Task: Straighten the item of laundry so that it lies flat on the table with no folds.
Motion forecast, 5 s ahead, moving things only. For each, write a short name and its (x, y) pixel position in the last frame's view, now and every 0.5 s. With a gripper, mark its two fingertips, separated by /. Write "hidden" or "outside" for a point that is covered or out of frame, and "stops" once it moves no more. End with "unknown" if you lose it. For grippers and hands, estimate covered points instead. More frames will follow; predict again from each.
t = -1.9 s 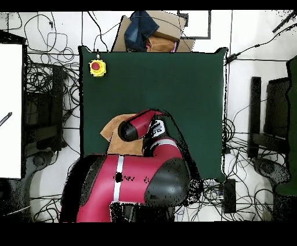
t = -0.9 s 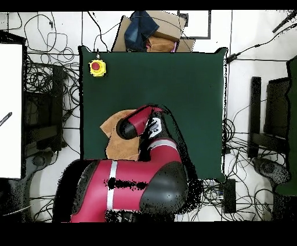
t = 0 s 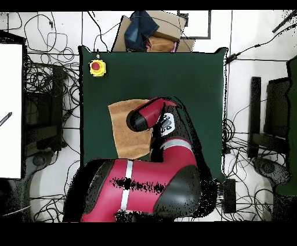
tan towel: (134, 126) (134, 125) (134, 125) (140, 121) (144, 118) stops
robot gripper: (146, 119)/(146, 122) (147, 118)/(147, 121) (147, 118)/(147, 121) (153, 116)/(153, 119) (157, 115)/(157, 118) (159, 115)/(159, 119) (159, 115)/(159, 122) (158, 116)/(158, 124) (157, 119)/(157, 128) (155, 125)/(155, 134) (153, 129)/(153, 138)

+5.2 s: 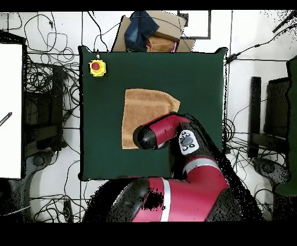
robot gripper: (153, 129)/(153, 138) (149, 130)/(149, 139) (147, 132)/(147, 140) (147, 131)/(147, 140) (147, 131)/(147, 140) (147, 131)/(147, 140) (145, 131)/(145, 139) (139, 131)/(139, 139) (138, 133)/(138, 141) (134, 136)/(134, 144) (133, 135)/(133, 143)

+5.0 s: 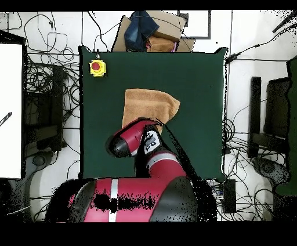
robot gripper: (133, 135)/(133, 143) (133, 132)/(133, 140) (133, 124)/(133, 132) (132, 117)/(132, 125) (132, 118)/(132, 126) (135, 120)/(135, 128) (137, 121)/(137, 130) (138, 123)/(138, 131) (140, 124)/(140, 133) (138, 125)/(138, 132) (140, 127)/(140, 130)

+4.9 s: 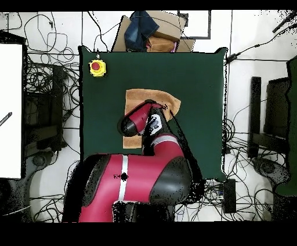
tan towel: (147, 116) (148, 116) (151, 117) (152, 117) (154, 120) (155, 124) (155, 130) (154, 139) stops
robot gripper: (140, 127)/(140, 130) (142, 128)/(142, 131) (145, 129)/(145, 131) (147, 129)/(147, 132) (149, 132)/(149, 134) (150, 135)/(150, 138) (149, 140)/(149, 143) (147, 149)/(147, 151) (146, 147)/(146, 153) (145, 144)/(145, 152) (143, 140)/(143, 148)

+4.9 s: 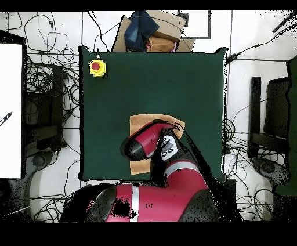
robot gripper: (144, 141)/(144, 149) (141, 135)/(141, 143) (137, 130)/(137, 138) (135, 128)/(135, 136) (137, 124)/(137, 132) (135, 124)/(135, 133) (135, 124)/(135, 132) (140, 123)/(140, 130) (152, 125)/(151, 129) (155, 127)/(154, 129) (147, 119)/(147, 123)

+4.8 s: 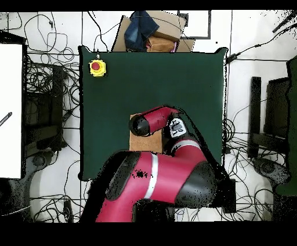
robot gripper: (149, 120)/(149, 123) (142, 119)/(142, 123) (135, 119)/(135, 123) (134, 121)/(134, 125) (148, 125)/(146, 127) (158, 129)/(156, 129) (161, 127)/(159, 128) (158, 123)/(156, 124) (154, 121)/(152, 122) (150, 120)/(148, 121) (145, 119)/(144, 120)

